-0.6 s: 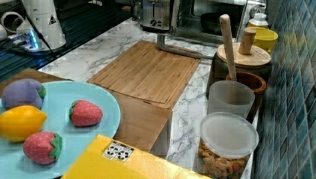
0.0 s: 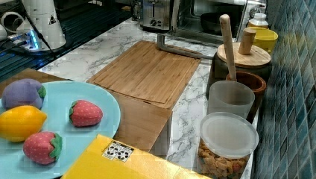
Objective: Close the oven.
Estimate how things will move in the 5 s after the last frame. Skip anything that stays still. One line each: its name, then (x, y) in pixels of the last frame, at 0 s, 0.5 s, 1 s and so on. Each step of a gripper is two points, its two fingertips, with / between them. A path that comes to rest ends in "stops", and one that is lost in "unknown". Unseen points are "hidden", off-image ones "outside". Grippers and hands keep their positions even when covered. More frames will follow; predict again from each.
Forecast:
glass oven door: (197, 41) (197, 41) (197, 41) (197, 41) (197, 41) (197, 41) (197, 41) (198, 35) (199, 30) (200, 25) (203, 20)
robot gripper: outside outside outside outside (188, 50)/(184, 48) (189, 51)/(185, 50) (191, 52)/(187, 51) (192, 44)/(188, 43) (192, 36)/(190, 34) (193, 28)/(191, 25) outside

